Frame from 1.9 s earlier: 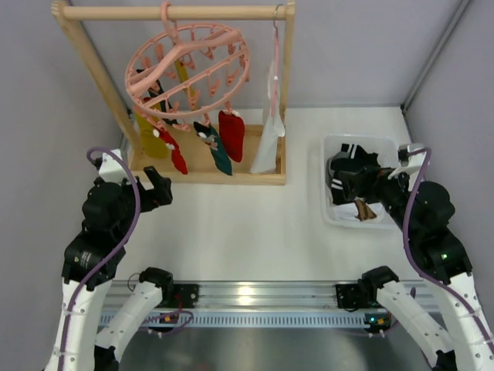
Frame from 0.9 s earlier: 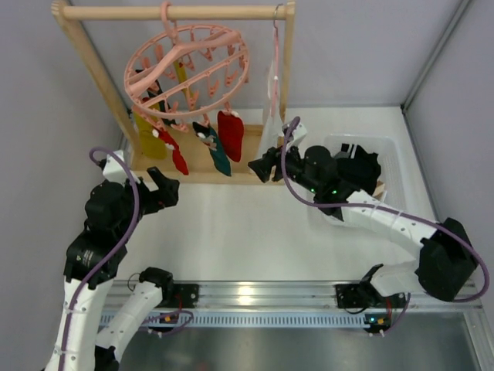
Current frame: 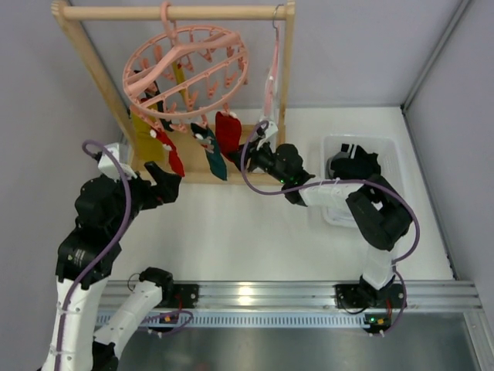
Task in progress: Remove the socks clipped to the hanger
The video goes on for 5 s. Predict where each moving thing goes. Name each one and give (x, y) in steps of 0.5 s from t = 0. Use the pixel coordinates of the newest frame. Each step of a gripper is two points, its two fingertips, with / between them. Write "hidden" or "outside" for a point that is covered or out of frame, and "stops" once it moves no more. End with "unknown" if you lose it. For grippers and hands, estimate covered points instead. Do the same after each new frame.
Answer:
red Christmas sock: (228, 138) (231, 137) (227, 145) (220, 155) (213, 162) (208, 163) (205, 164) (202, 166) (198, 168) (193, 169) (188, 173)
green reindeer sock: (210, 150) (213, 149) (208, 154) (203, 157) (197, 158) hidden hidden hidden hidden hidden hidden
red Christmas sock with pompom: (168, 149) (171, 149) (172, 150) (160, 145) (149, 139) (154, 141) (155, 141) (153, 141) (154, 139) (151, 138) (149, 137)
yellow sock: (147, 134) (152, 134) (152, 134) (151, 129) (153, 123) (152, 123) (151, 122) (151, 122) (149, 119) (148, 118) (146, 113)
yellow sock: (181, 81) (187, 82) (185, 83) (192, 83) (205, 82) (200, 81) (201, 80) (199, 80) (197, 79) (203, 80) (200, 76)
green reindeer sock: (156, 102) (159, 102) (158, 102) hidden hidden (167, 95) (170, 89) (168, 92) (166, 87) (170, 89) (165, 84)
robot's left gripper: (151, 181)/(179, 175) (141, 167)/(170, 162) (146, 144)/(175, 140) (174, 128)/(205, 123) (183, 124)/(216, 119) (187, 122)/(219, 118) (187, 121)/(217, 117) (185, 121)/(211, 118) (185, 121)/(205, 118) (179, 127)/(208, 122) (178, 130)/(204, 127)
robot's right gripper: (228, 153)/(236, 147) (228, 149)/(229, 148) (222, 159)/(223, 158) (211, 177)/(211, 177) (208, 177)/(209, 177) (203, 178)/(204, 178) (201, 182)/(201, 182) (195, 183)/(195, 182) (193, 185)/(193, 185) (190, 185)/(190, 185) (181, 187)/(182, 187)

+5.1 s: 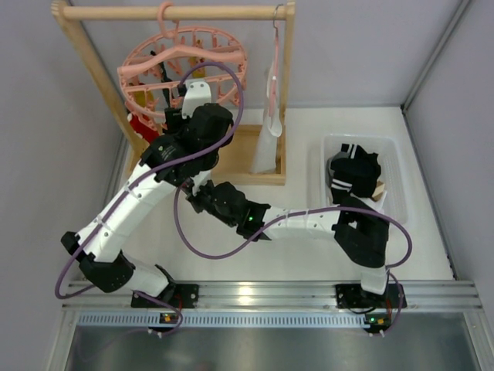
red Christmas sock: (188, 174) (186, 175) (185, 175) (218, 201) (275, 200) (343, 169) (359, 163) stops
green reindeer sock: hidden hidden hidden (189, 162) (197, 157) (183, 158) (187, 156) (181, 156) (186, 150) (185, 151) (189, 163)
yellow sock: (199, 76) (212, 75) (207, 74) (204, 70) (215, 82) (203, 80) (210, 86) (202, 85) stops
green reindeer sock: (164, 83) (176, 83) (171, 80) (167, 82) (173, 90) (167, 87) (176, 92) (169, 90) (177, 93) stops
robot's left gripper: (177, 130)/(204, 127) (173, 127)/(197, 124) (174, 125)/(184, 124) (182, 126)/(189, 125) (183, 127)/(217, 124) (154, 151)/(189, 146) (142, 176)/(176, 171) (133, 191)/(164, 180) (127, 194)/(157, 180) (128, 193)/(158, 179) (138, 151)/(171, 139)
robot's right gripper: (181, 188)/(182, 187) (181, 189)/(182, 188) (179, 190)/(179, 189) (202, 205)/(203, 204) (270, 191)/(271, 191) (349, 158)/(350, 158) (350, 145)/(378, 150) (248, 180)/(270, 166) (195, 181)/(216, 167) (195, 172)/(196, 171) (193, 186)/(194, 185)

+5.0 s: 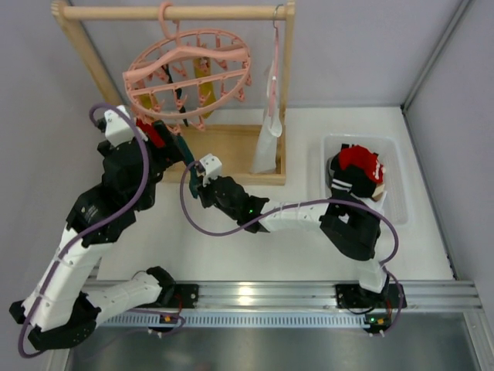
green reindeer sock: (189, 164) (193, 169) (191, 175) (188, 178) (190, 187) (222, 220) (307, 185) (354, 179) hidden (365, 177) (365, 177)
red Christmas sock with pompom: (155, 139) hidden (151, 139) (151, 139) (151, 136) (158, 140) (168, 158) (193, 151) (182, 151) (187, 154) (170, 150)
yellow sock: (148, 117) (151, 121) (151, 124) (151, 121) (150, 118) (156, 121) (154, 135) (165, 140) (152, 138) (159, 138) (147, 137)
yellow sock: (205, 84) (206, 86) (197, 84) (202, 83) (201, 81) (203, 81) (183, 99) (175, 89) (169, 94) (177, 85) (184, 91)
green reindeer sock: (176, 93) (170, 93) (163, 96) (165, 94) (166, 91) (166, 92) (156, 113) (161, 113) (146, 114) (155, 105) (154, 104)
robot's left gripper: (139, 148)/(172, 136) (156, 139)/(189, 131) (156, 136)/(186, 128) (163, 132)/(185, 125) (170, 125)/(177, 123) (167, 129)/(194, 123) (143, 158)/(177, 150) (130, 173)/(164, 163) (130, 179)/(162, 167) (108, 194)/(136, 173) (111, 194)/(139, 174)
robot's right gripper: (194, 186)/(194, 186) (195, 189)/(196, 189) (191, 194)/(191, 194) (187, 199)/(187, 199) (185, 201)/(186, 201) (220, 206)/(221, 206) (314, 172)/(315, 172) (369, 165)/(370, 165) (339, 156)/(369, 161) (216, 190)/(239, 173) (178, 179)/(199, 162)

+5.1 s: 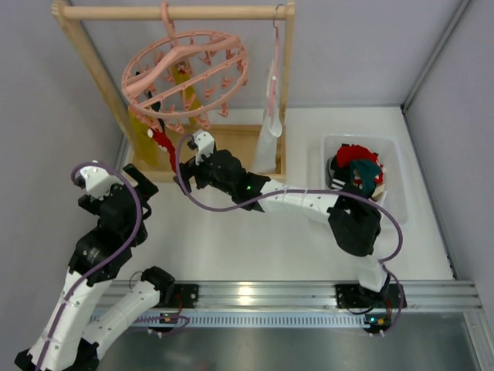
red Christmas sock with pompom: (165, 149) (162, 145) (164, 149) (186, 154) (203, 164) (209, 171) (209, 176) (208, 177) (217, 189) (254, 205) (297, 192)
yellow sock: (144, 137) (151, 128) (148, 130) (153, 132) (168, 146) (175, 151) (166, 152) stops
yellow sock: (186, 93) (193, 87) (200, 90) (193, 91) (171, 93) (159, 93) (168, 98) (158, 94) stops
green reindeer sock: (154, 104) (170, 104) (165, 101) (164, 102) hidden hidden hidden hidden hidden hidden (143, 124)
robot's left gripper: (111, 193)/(140, 174) (113, 192)/(141, 172) (114, 192)/(142, 172) (113, 154)/(144, 136) (151, 132)/(182, 120) (169, 133)/(199, 122) (180, 130)/(204, 123) (187, 128)/(204, 122) (194, 126)/(203, 123) (192, 127)/(207, 122) (179, 134)/(208, 126)
robot's right gripper: (174, 178)/(195, 162) (165, 171)/(180, 161) (174, 163)/(175, 163) (200, 169)/(201, 169) (213, 191)/(213, 191) (211, 195)/(211, 194) (207, 199)/(207, 199) (206, 199)/(207, 199) (207, 201)/(208, 201) (241, 200)/(241, 200) (329, 172)/(329, 172)

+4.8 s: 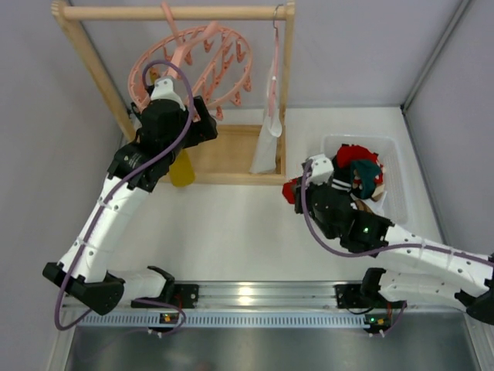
red Christmas sock with pompom: (297, 192) hidden (374, 192) (380, 193) stops
yellow sock: (178, 157) (151, 148) (165, 147) (144, 139) (156, 137) (143, 133) (151, 130) (146, 130) (151, 128) stops
yellow sock: (158, 95) (164, 91) (176, 94) (181, 97) (189, 94) (191, 92) (197, 91) stops
green reindeer sock: (143, 124) hidden (161, 116) (159, 114) (163, 111) (164, 105) (169, 103) stops
robot's left gripper: (184, 130)/(213, 122) (163, 146)/(194, 139) (130, 165)/(162, 155) (133, 168)/(165, 157) (129, 169)/(161, 156) (134, 172)/(165, 159) (173, 191)/(198, 183) (142, 161)/(164, 152) (144, 150)/(167, 149) (138, 137)/(162, 138) (153, 136)/(153, 136)
robot's right gripper: (293, 184)/(293, 184) (367, 163)/(368, 163) (362, 186)/(371, 189) (352, 170)/(381, 177) (277, 195)/(296, 184) (218, 215)/(233, 198) (256, 199)/(275, 181) (270, 200)/(287, 180) (270, 209)/(285, 186) (270, 214)/(282, 189) (268, 214)/(280, 190)

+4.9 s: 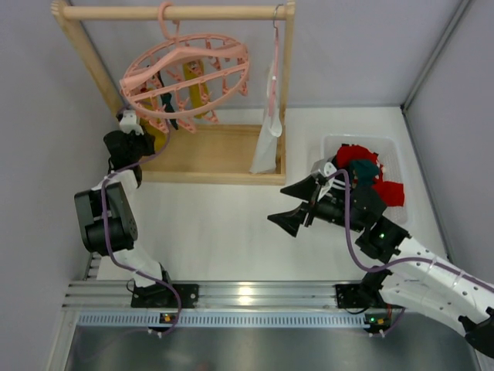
pink round clip hanger: (184, 75) (184, 79) (189, 75) (188, 72) (193, 68) (191, 69) (189, 69) (187, 68) (186, 67) (183, 65) (176, 66)
yellow sock: (154, 126) (159, 133) (167, 142) (195, 148) (209, 144) (214, 145) (217, 147) (216, 148) hidden hidden hidden
yellow sock: (196, 89) (194, 93) (185, 97) (148, 102) (154, 106) hidden (148, 125) (146, 124) (145, 122) (142, 121) (132, 121)
green reindeer sock: (168, 101) (165, 105) (155, 109) (150, 134) (162, 143) (158, 147) (165, 149) (162, 149) (163, 146) (159, 143) (158, 151)
robot's left gripper: (153, 137)/(154, 137) (168, 144)/(168, 144) (181, 165)/(181, 165) (216, 170)/(216, 170) (235, 168)/(235, 168) (242, 167)/(242, 167) (245, 170)/(245, 170) stops
robot's right gripper: (268, 214)/(280, 190) (267, 213)/(280, 189) (272, 206)/(285, 185) (275, 185)/(291, 167) (259, 138)/(283, 124) (211, 149)/(234, 129) (185, 143)/(203, 124) (184, 137)/(199, 120) (179, 133)/(191, 120) (182, 126)/(194, 114) (183, 125)/(195, 114)

